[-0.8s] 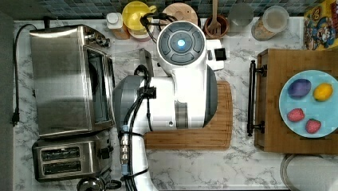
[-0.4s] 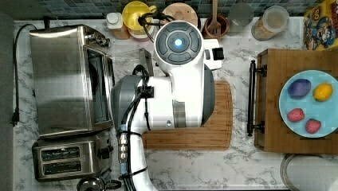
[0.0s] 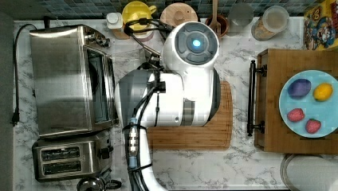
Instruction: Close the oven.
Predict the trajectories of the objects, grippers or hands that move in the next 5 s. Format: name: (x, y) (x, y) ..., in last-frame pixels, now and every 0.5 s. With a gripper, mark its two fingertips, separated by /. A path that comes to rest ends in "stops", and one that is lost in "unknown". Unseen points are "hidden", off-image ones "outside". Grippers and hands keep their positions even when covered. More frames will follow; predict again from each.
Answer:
gripper: (173, 69)/(167, 67) (176, 73)/(172, 73) (188, 72)/(184, 73) (173, 82)/(170, 82) (161, 79)/(158, 79) (163, 83)/(160, 83) (165, 89)/(161, 89) (157, 88)/(154, 88) (156, 88)/(153, 88) (154, 88)/(151, 88) (149, 85)/(146, 85)

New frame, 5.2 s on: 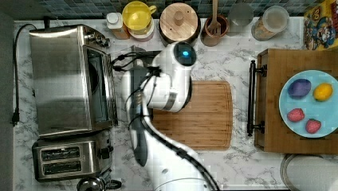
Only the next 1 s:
glass toaster oven door: (127, 87) (117, 86) (110, 86)
gripper: (146, 82)/(142, 83) (136, 81)/(132, 81) (134, 80)/(129, 81)

